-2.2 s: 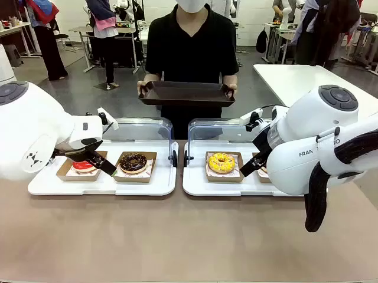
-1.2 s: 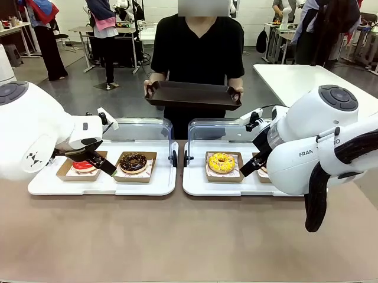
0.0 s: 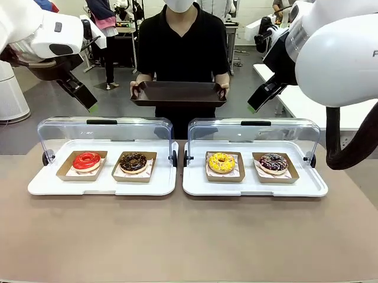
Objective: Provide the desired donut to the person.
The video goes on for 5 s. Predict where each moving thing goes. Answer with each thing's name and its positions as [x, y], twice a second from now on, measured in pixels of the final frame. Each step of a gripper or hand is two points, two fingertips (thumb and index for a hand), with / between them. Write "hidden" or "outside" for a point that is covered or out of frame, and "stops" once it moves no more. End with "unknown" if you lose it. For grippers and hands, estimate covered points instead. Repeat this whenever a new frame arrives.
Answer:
dark brown serving tray: [178, 94] [183, 94] [186, 95] [185, 95] [182, 94] [180, 93] [179, 94] [176, 94] [172, 93] [168, 93] [167, 94]
hand on the left: [136, 83]/[133, 95] [140, 83]/[137, 93] [143, 83]/[140, 94] [143, 83]/[140, 94] [140, 83]/[137, 94] [139, 83]/[135, 93] [138, 84]/[135, 94] [137, 84]/[133, 94] [134, 83]/[130, 94] [132, 84]/[128, 94] [130, 85]/[125, 95]
hand on the right: [222, 85]/[223, 96] [226, 86]/[227, 96] [229, 87]/[230, 97] [229, 87]/[229, 97] [226, 86]/[226, 96] [224, 78]/[226, 86] [224, 60]/[231, 61] [225, 58]/[230, 60] [225, 82]/[222, 94] [225, 96]/[216, 115] [224, 96]/[215, 115]
robot's left gripper: [93, 111]/[71, 91] [102, 117]/[83, 101] [54, 87]/[66, 91] outside/[18, 92] outside/[4, 88] outside outside stops
robot's right gripper: [275, 93]/[251, 110] [276, 96]/[253, 112] [286, 79]/[280, 79] [326, 88]/[332, 88] [347, 97]/[357, 97] [350, 96]/[360, 96] [342, 98]/[352, 98] [346, 97]/[355, 98] stops

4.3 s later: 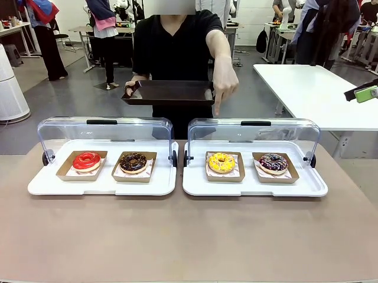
dark brown serving tray: [169, 93] [168, 94] [166, 95] [169, 95] [174, 95] [176, 96] stops
hand on the left: [133, 83]/[129, 93] [131, 84]/[126, 94] [129, 85]/[124, 95] [132, 85]/[128, 95] [137, 85]/[133, 95] [140, 85]/[136, 95] stops
robot's right gripper: [345, 97]/[355, 98] [345, 97]/[355, 98] [345, 97]/[355, 98] [303, 126]/[312, 133] [256, 161]/[263, 176] [247, 156]/[252, 173] [247, 157]/[251, 173] [244, 157]/[250, 176] [234, 168]/[239, 187] stops

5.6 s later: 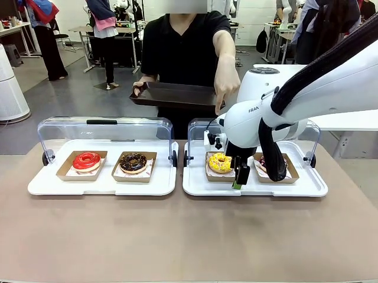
yellow donut in a cardboard box: [224, 166] [224, 166] [224, 166] [224, 166] [225, 167] [221, 170] [213, 155] [207, 127] [206, 116] stops
dark brown serving tray: [177, 96] [177, 96] [177, 96] [178, 97] [178, 97] [177, 97] [175, 96] [176, 95] [177, 92] [176, 96] [173, 105]
hand on the left: [142, 84]/[136, 93] [141, 84]/[136, 93] [142, 84]/[136, 93] [142, 84]/[137, 94] [143, 84]/[138, 94] [143, 84]/[137, 93] [141, 83]/[135, 93] [140, 82]/[135, 92] [137, 80]/[132, 91] [129, 83]/[124, 95] [121, 91]/[117, 105]
hand on the right: [226, 96]/[217, 114] [225, 96]/[217, 114] [225, 96]/[217, 115] [226, 96]/[218, 115] [227, 97]/[218, 115] [225, 94]/[215, 108] [221, 91]/[216, 103] [220, 89]/[220, 100] [224, 85]/[225, 96] [229, 86]/[231, 98] [233, 93]/[234, 107]
robot's right gripper: [233, 170]/[236, 189] [236, 169]/[237, 188] [237, 175]/[237, 187] [238, 177]/[238, 184] [237, 183]/[237, 184] [237, 184]/[237, 184] [229, 172]/[229, 172] [229, 129]/[229, 129] [226, 127]/[226, 127] stops

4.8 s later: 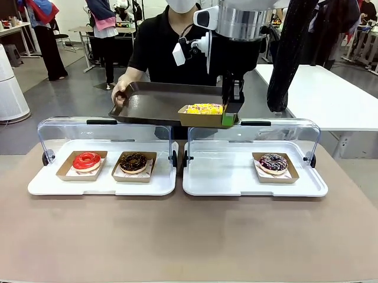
yellow donut in a cardboard box: [206, 115] [206, 115] [192, 87] [200, 94] [205, 97] [204, 99] [206, 102] [205, 103] [204, 103] [204, 98] [206, 88]
dark brown serving tray: [175, 104] [170, 107] [169, 104] [169, 104] [170, 103] [170, 103] [170, 103] [170, 104] [168, 104] [168, 101] [174, 90]
hand on the left: [123, 90]/[119, 103] [118, 93]/[114, 107] [116, 90]/[113, 104] [116, 91]/[113, 105] [117, 89]/[113, 103] [118, 88]/[113, 103] [118, 89]/[113, 103] [116, 90]/[113, 104] [114, 91]/[111, 105] [114, 88]/[112, 102] [123, 78]/[121, 91]
hand on the right: [233, 93]/[235, 106] [232, 93]/[233, 107] [232, 91]/[234, 106] [232, 91]/[234, 106] [233, 91]/[234, 105] [233, 91]/[234, 105] [233, 91]/[234, 105] [233, 91]/[234, 106] [231, 91]/[232, 106] [228, 88]/[231, 102] [227, 79]/[231, 92]
robot's right gripper: [227, 124]/[227, 125] [226, 123]/[226, 124] [212, 96]/[212, 96] [217, 100]/[217, 100] [221, 103]/[221, 104] [219, 97]/[221, 107] [217, 94]/[220, 106] [217, 94]/[220, 106] [227, 93]/[232, 106] [317, 102]/[327, 122] [328, 106]/[335, 126]

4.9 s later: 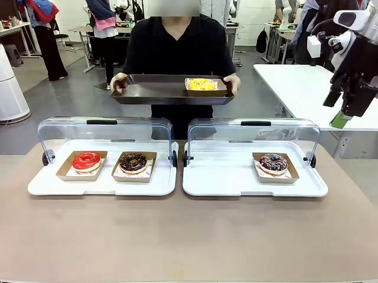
yellow donut in a cardboard box: [206, 87] [209, 91] [211, 93] [211, 92] [212, 93] [212, 93] [213, 93] [212, 93] [210, 93] [207, 93] [204, 93]
dark brown serving tray: [172, 90] [180, 94] [185, 95] [185, 94] [186, 94] [187, 95] [188, 95] [186, 95] [184, 95] [181, 96] [178, 96]
hand on the left: [120, 77]/[118, 90] [133, 83]/[131, 95] [141, 86]/[139, 97] [142, 84]/[139, 95] [130, 83]/[127, 94] [100, 78]/[95, 90] [70, 74]/[63, 87] [71, 85]/[65, 99] [72, 95]/[67, 112] [71, 98]/[66, 117] [69, 98]/[65, 117]
hand on the right: [227, 79]/[232, 91] [227, 81]/[231, 94] [227, 83]/[231, 95] [228, 83]/[231, 95] [228, 84]/[231, 95] [228, 84]/[231, 95] [229, 84]/[232, 94] [227, 83]/[230, 94] [226, 83]/[229, 94] [223, 83]/[226, 94] [219, 83]/[223, 94]
robot's left gripper: outside outside outside outside outside outside outside outside outside outside [9, 130]/[34, 109]
robot's right gripper: [328, 107]/[335, 126] [328, 107]/[336, 125] [350, 88]/[371, 102] outside outside stops

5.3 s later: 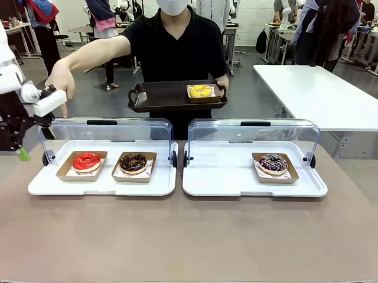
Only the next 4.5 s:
yellow donut in a cardboard box: [204, 94] [204, 94] [209, 93] stops
hand on the left: [69, 98]/[66, 117] [71, 97]/[67, 117] [76, 94]/[71, 114] [78, 92]/[73, 112] [78, 93]/[72, 112] [77, 93]/[72, 113] [76, 94]/[71, 113] stops
hand on the right: [219, 83]/[223, 94] [220, 83]/[223, 94] [225, 83]/[229, 94] stops
robot's left gripper: [25, 161]/[50, 141] [36, 164]/[56, 144] [36, 166]/[57, 145] [35, 190]/[57, 169] [40, 197]/[59, 178] [48, 191]/[63, 173] [53, 194]/[66, 178] [55, 190]/[64, 178] [60, 187]/[62, 184] [61, 183]/[61, 183]

